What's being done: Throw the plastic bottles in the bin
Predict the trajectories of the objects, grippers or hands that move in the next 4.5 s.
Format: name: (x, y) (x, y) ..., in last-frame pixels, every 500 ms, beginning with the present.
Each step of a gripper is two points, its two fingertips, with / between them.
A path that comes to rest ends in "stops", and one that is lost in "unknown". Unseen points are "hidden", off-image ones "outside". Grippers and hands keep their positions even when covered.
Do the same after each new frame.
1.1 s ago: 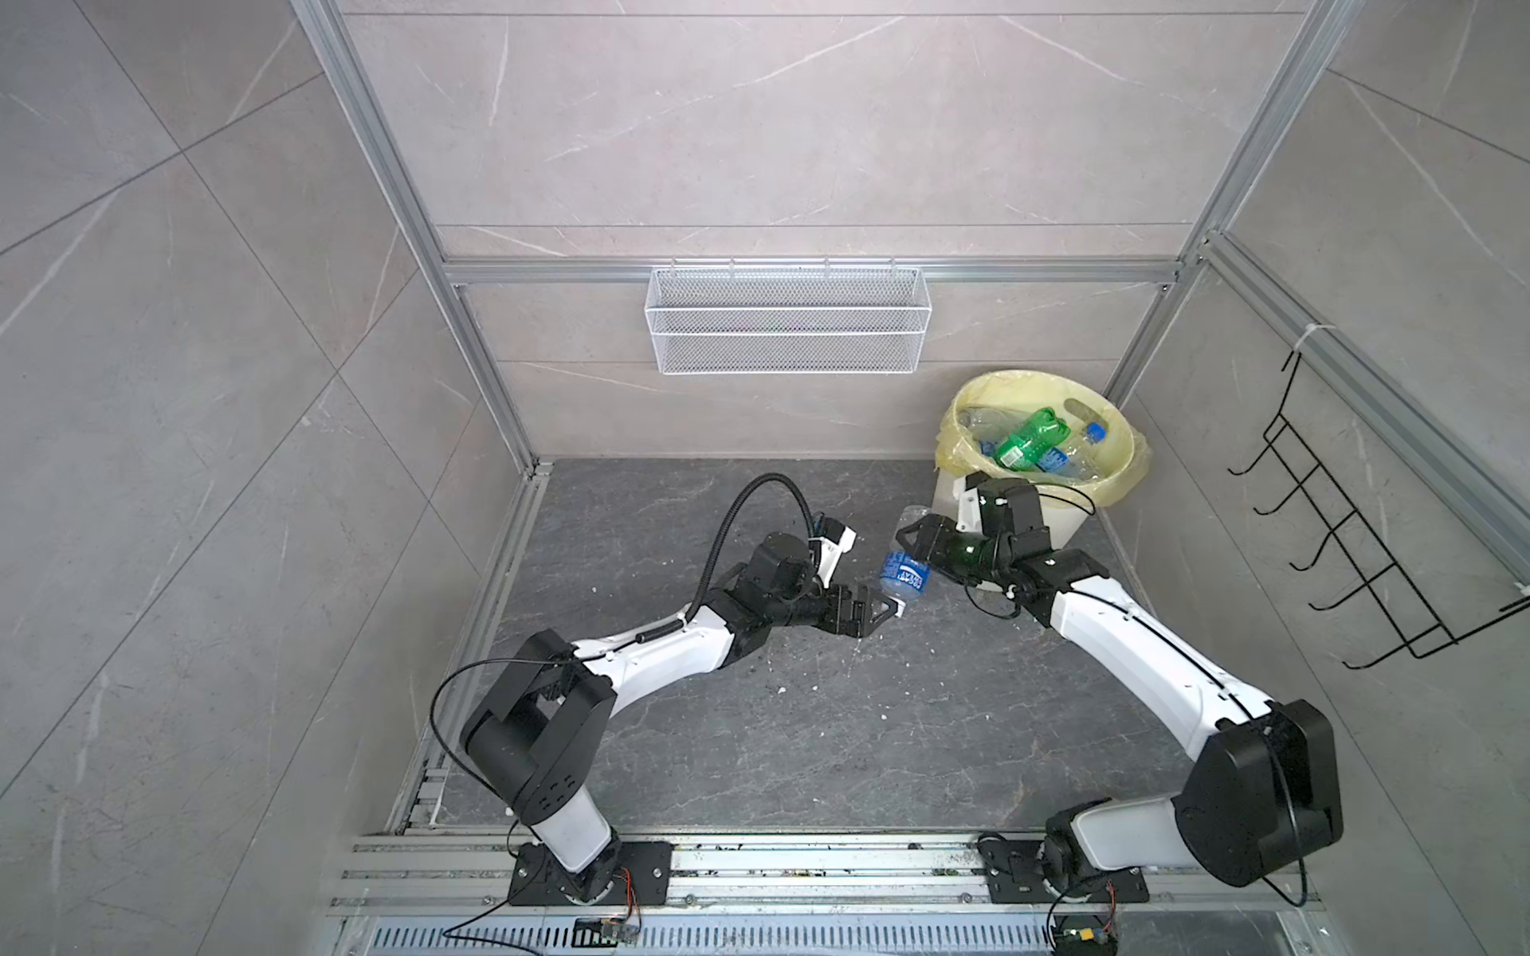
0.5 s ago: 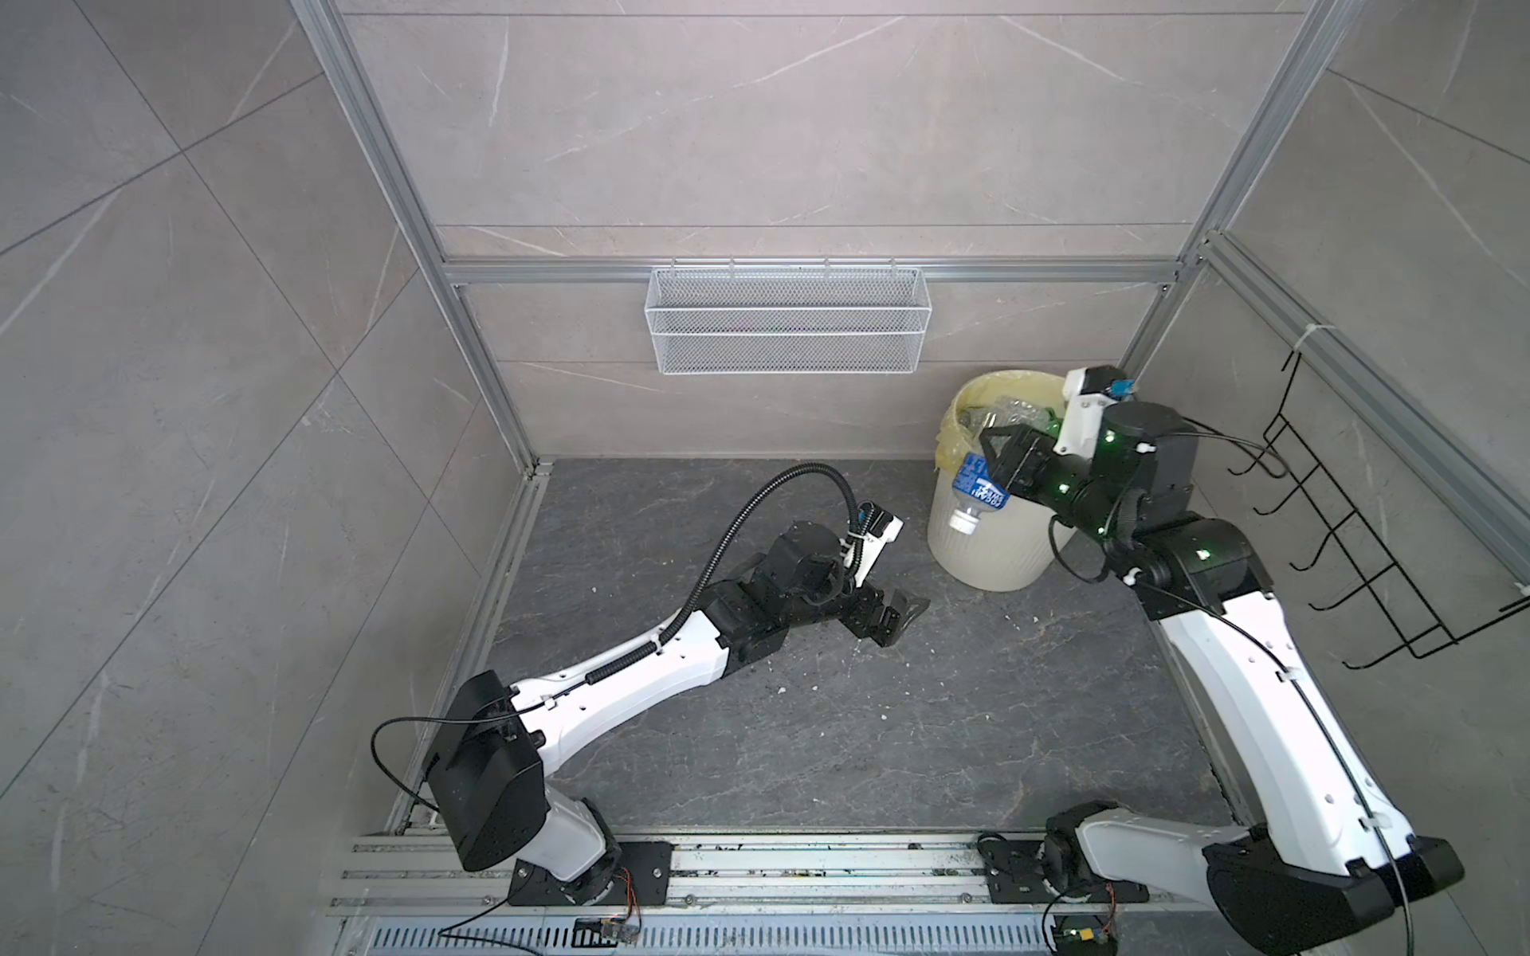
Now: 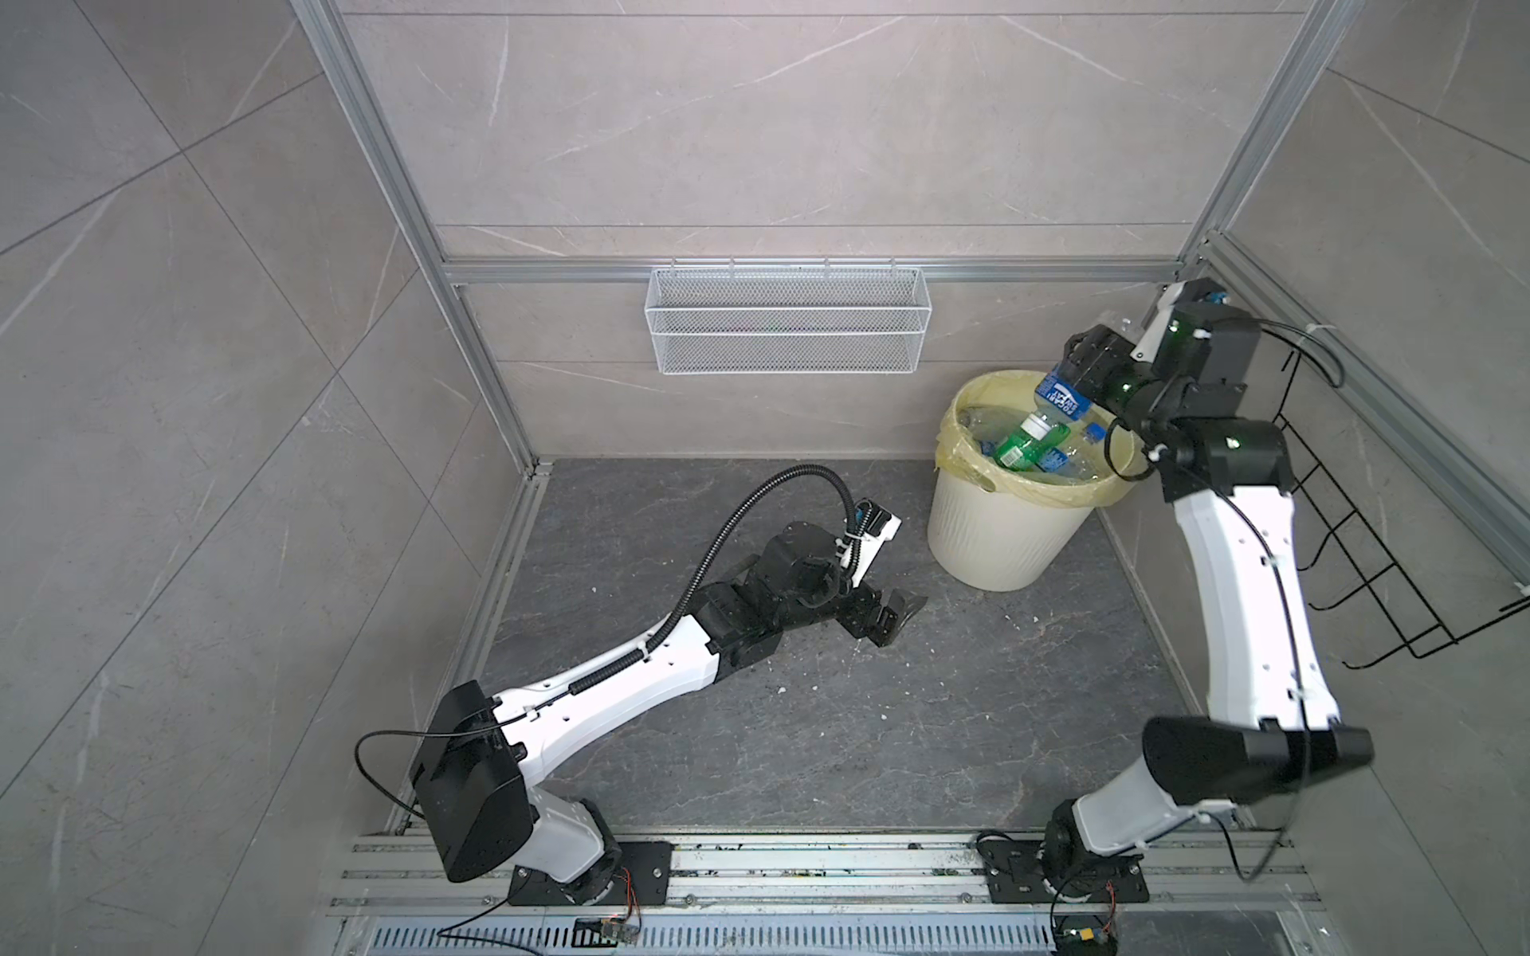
clear plastic bottle with blue label: (1076, 375) (1032, 404) (1006, 421) stops
robot's left gripper: (872, 558)/(924, 600) (868, 566)/(919, 607) (851, 567)/(906, 604) (716, 527)/(782, 541) (589, 556)/(657, 553) (537, 598)/(600, 585) (566, 615)/(624, 604) (578, 604)/(635, 597) stops
robot's right gripper: (1069, 342)/(1113, 370) (1059, 378)/(1114, 416) (1043, 413)/(1098, 450) (959, 473)/(1024, 482) (944, 549)/(1008, 551) (969, 575)/(1033, 580) (973, 581)/(1037, 588) (983, 579)/(1047, 591) (996, 588)/(1058, 601) (979, 579)/(1039, 587)

